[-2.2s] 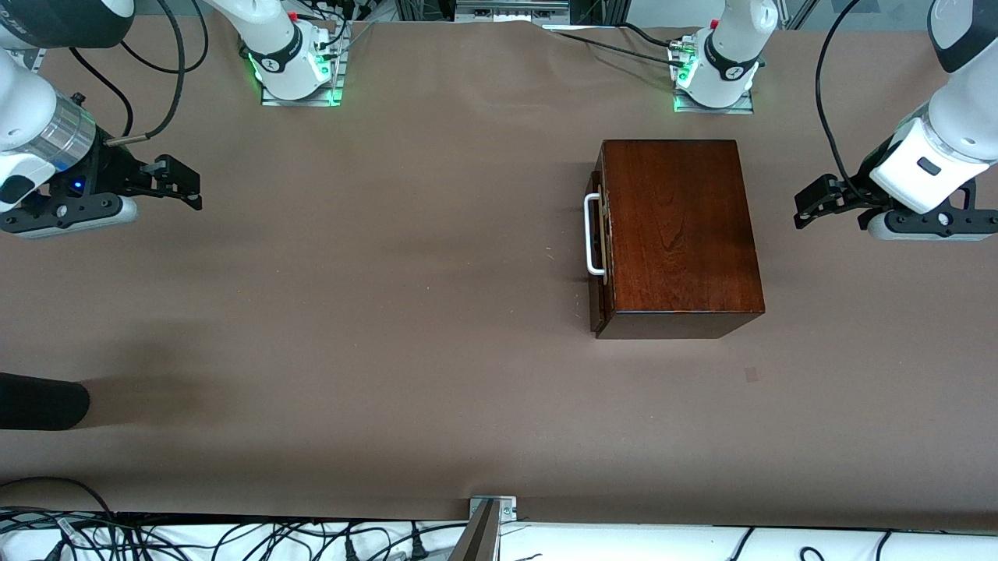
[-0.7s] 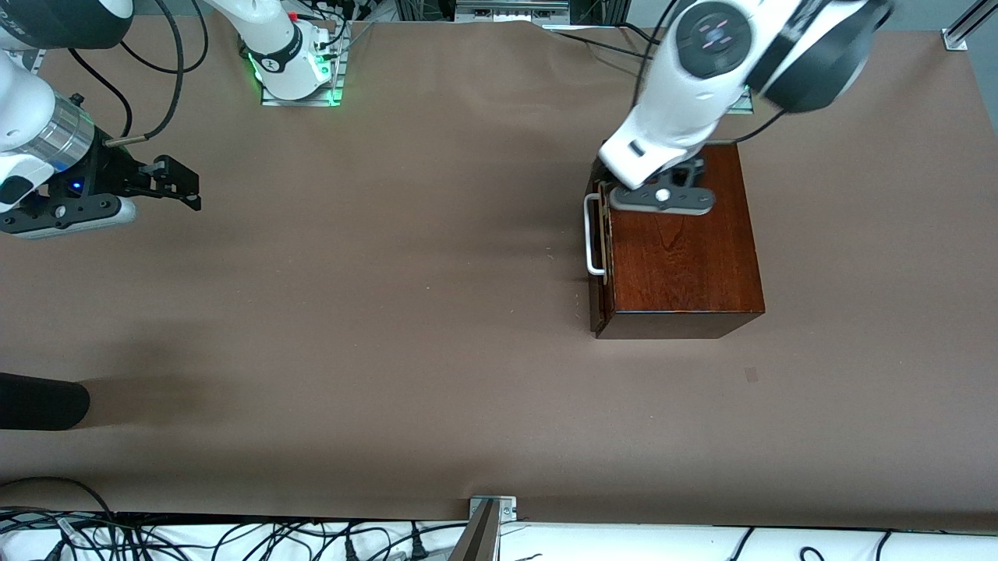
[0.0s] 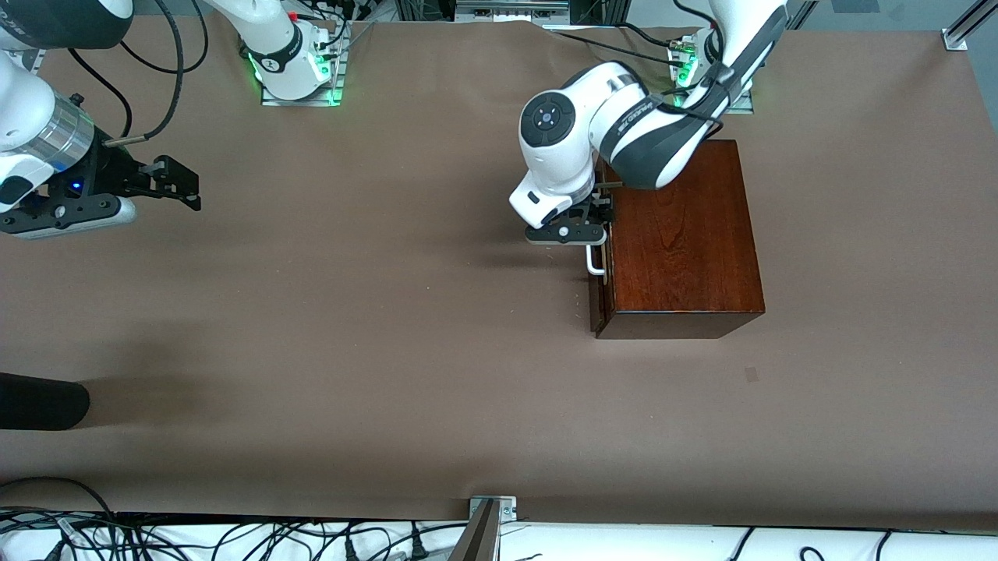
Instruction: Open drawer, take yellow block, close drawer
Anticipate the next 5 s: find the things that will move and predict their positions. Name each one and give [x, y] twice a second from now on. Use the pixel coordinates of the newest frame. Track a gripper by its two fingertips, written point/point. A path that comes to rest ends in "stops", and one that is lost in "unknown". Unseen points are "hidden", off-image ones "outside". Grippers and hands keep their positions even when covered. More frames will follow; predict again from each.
wooden drawer with white handle: [599, 237] [599, 237] [599, 237] [595, 237] [587, 237] [580, 237] [575, 237] stops
yellow block: hidden hidden hidden hidden hidden [580, 215] [567, 216] [558, 217] stops
robot's left gripper: [553, 220]/[599, 221] [553, 227]/[597, 226] [547, 231]/[590, 230] [539, 233]/[582, 231] [517, 235]/[560, 232] [501, 236]/[543, 233] [478, 234]/[521, 232] [492, 211]/[541, 207] [639, 223]/[699, 222] [778, 224]/[842, 232] [810, 207]/[874, 212]
robot's right gripper: [135, 216]/[196, 206] [135, 217]/[196, 206] [135, 217]/[196, 206] [135, 217]/[196, 207] [129, 218]/[190, 209] [128, 219]/[189, 210] [127, 222]/[188, 214] [127, 231]/[188, 223] [146, 236]/[206, 226] [208, 230]/[265, 214] [349, 203]/[393, 170]

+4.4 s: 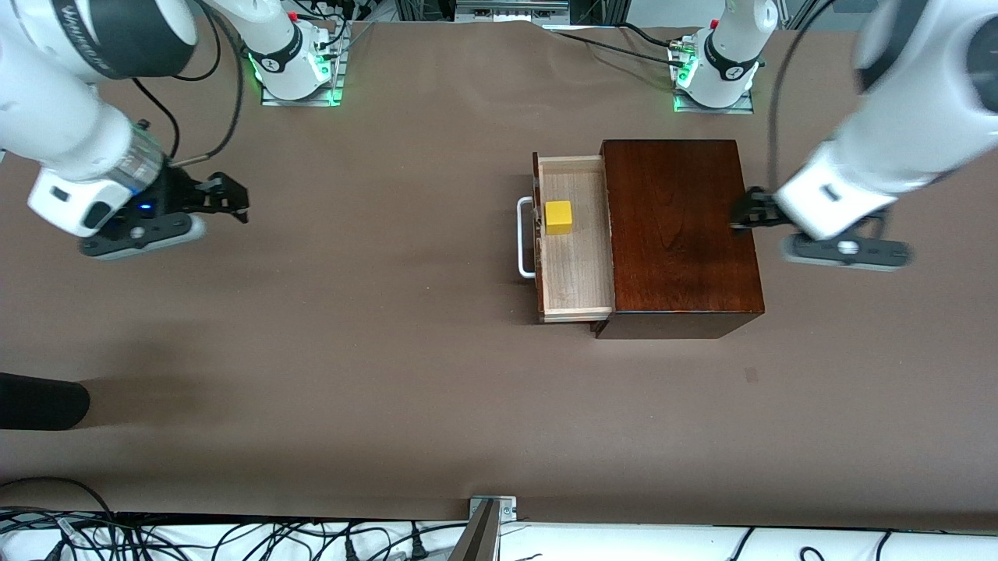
yellow block: [558, 217] [558, 217] [558, 217] [558, 217] [558, 217] [558, 217] [557, 213] [554, 203] [483, 229] [384, 270] [272, 296]
robot's left gripper: [740, 227]/[803, 233] [811, 214]/[876, 219] [808, 206]/[872, 210] [808, 206]/[872, 210] [808, 206]/[872, 210] [808, 206]/[872, 210] [808, 206]/[872, 210] [808, 206]/[872, 210] [807, 205]/[871, 210] [788, 186]/[850, 199] [674, 153]/[717, 191]
robot's right gripper: [184, 233]/[242, 219] [300, 215]/[349, 187] [496, 187]/[521, 147] [578, 199]/[586, 164] [568, 216]/[566, 180] [559, 227]/[557, 191] [557, 231]/[555, 201] [556, 222]/[555, 201] [527, 213]/[532, 188] [387, 274]/[404, 247] [244, 305]/[269, 282]

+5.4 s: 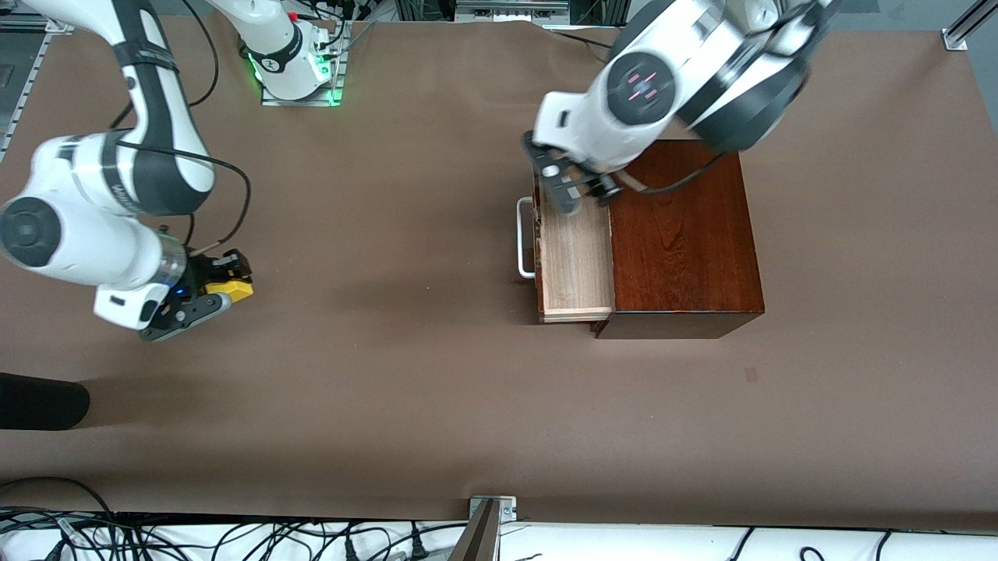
wooden drawer with white handle: [571, 237] [571, 237] [571, 237] [577, 237] [589, 237] [596, 237] stops
yellow block: [231, 288] [260, 276] [279, 271] [286, 269] stops
robot's left gripper: [568, 146]/[594, 192] [495, 186]/[500, 232] [503, 202]/[497, 243] [537, 201]/[531, 243] [571, 202]/[569, 245] [585, 209]/[585, 253] [586, 207]/[588, 255] [692, 213]/[716, 268] [797, 216]/[847, 261] [817, 203]/[883, 212] [820, 206]/[882, 210]
robot's right gripper: [220, 291]/[246, 279] [252, 273]/[276, 270] [273, 270]/[296, 269] [274, 272]/[300, 270] [229, 270]/[274, 262] [165, 237]/[220, 225] [123, 182]/[185, 171] [94, 182]/[162, 173] [106, 180]/[173, 170] stops

